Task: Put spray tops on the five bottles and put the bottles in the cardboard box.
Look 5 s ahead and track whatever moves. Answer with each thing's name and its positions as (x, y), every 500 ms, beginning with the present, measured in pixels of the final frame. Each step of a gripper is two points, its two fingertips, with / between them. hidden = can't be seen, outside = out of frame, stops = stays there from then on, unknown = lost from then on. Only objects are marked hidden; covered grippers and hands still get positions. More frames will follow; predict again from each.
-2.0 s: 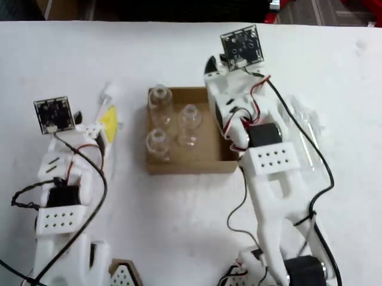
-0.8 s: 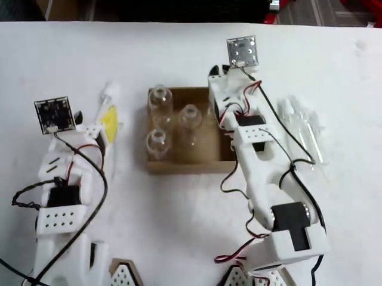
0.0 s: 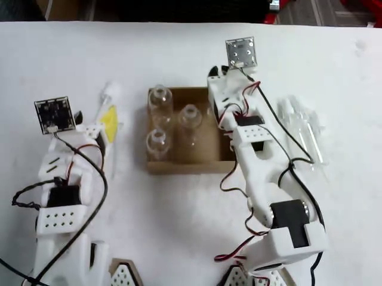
clear plastic bottle: (306, 139) (306, 139) (306, 139) (306, 139) (306, 139) (306, 139) (306, 139) (306, 139) (306, 139) (306, 138) (296, 133)
left gripper: (80, 111)/(114, 105) (80, 111)/(114, 105) (80, 111)/(114, 105) (80, 111)/(114, 105) (80, 111)/(114, 105) (81, 110)/(115, 105) (86, 111)/(120, 108) (89, 112)/(122, 110) stops
right gripper: (215, 66)/(223, 65) (216, 67)/(228, 66) (222, 68)/(240, 68) (243, 69)/(262, 71) (259, 62)/(277, 66) (282, 78)/(301, 82) (287, 102)/(306, 103) (288, 114)/(307, 112) (291, 120)/(307, 116) (292, 123)/(303, 120) (283, 117)/(292, 113)

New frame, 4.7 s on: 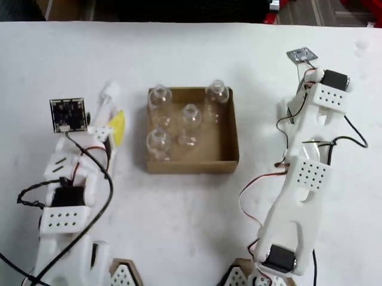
clear plastic bottle: (305, 138) (289, 130) (270, 123) (236, 116) (233, 125) (229, 134) (227, 138) (225, 141) (226, 144) stops
right gripper: (292, 124)/(301, 120) (276, 112)/(286, 108) (256, 100)/(267, 96) (224, 91)/(238, 87) (223, 103)/(236, 100) (221, 115)/(234, 113) (219, 121)/(232, 119) (218, 125)/(231, 123) (220, 125)/(236, 120) (237, 123)/(254, 119) (256, 129)/(273, 127)

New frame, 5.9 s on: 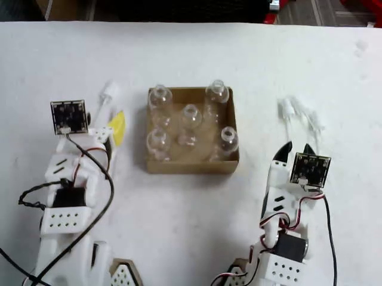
left gripper: (90, 113)/(123, 111) (90, 113)/(123, 111) (90, 113)/(123, 111) (89, 109)/(122, 108) (92, 106)/(124, 110) (101, 106)/(131, 108) (107, 112)/(135, 114) (109, 115)/(129, 116) (110, 115)/(122, 116) (111, 109)/(122, 109) (114, 107)/(124, 108)

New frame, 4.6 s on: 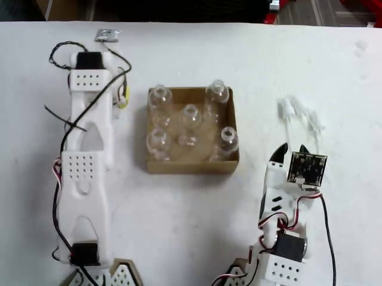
white spray top with tube: (113, 134) (115, 133) hidden hidden hidden hidden hidden (87, 112) (117, 74) (140, 42) (140, 35)
left gripper: (112, 107)/(122, 108) (114, 107)/(125, 108) (113, 105)/(123, 106) (116, 96)/(127, 97) (119, 94)/(133, 97) (109, 94)/(124, 97) (95, 94)/(111, 96) (79, 95)/(97, 95) (110, 56)/(128, 58) (134, 23)/(153, 27) (133, 18)/(152, 19)

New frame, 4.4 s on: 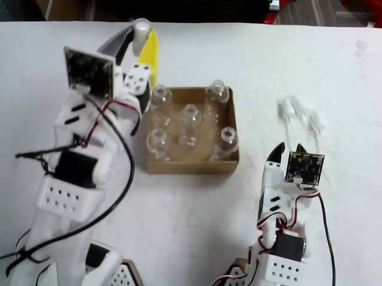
white spray top with tube: (140, 43) (140, 36) (140, 30) (144, 30) (149, 33) (156, 32) (155, 30) (147, 28) (139, 28) (139, 30) (144, 32)
left gripper: (134, 24)/(153, 29) (133, 19)/(152, 20) (133, 13)/(151, 12) (137, 14)/(155, 13) (143, 16)/(161, 16) (149, 15)/(167, 14) (148, 13)/(166, 12) (141, 11)/(159, 10) (132, 11)/(150, 10) (131, 13)/(150, 12) (136, 15)/(154, 14)

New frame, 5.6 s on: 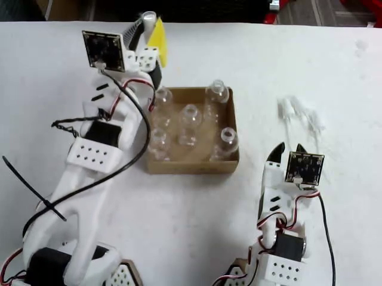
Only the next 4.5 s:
white spray top with tube: (149, 35) (154, 63) (157, 80) (161, 89) (162, 94) stops
left gripper: (141, 18)/(160, 17) (147, 46)/(163, 46) (150, 63)/(165, 63) (153, 68)/(170, 68) (140, 59)/(162, 60) (91, 51)/(115, 48) (99, 68)/(123, 68) (103, 83)/(127, 85) (103, 87)/(121, 89) (104, 91)/(116, 93)

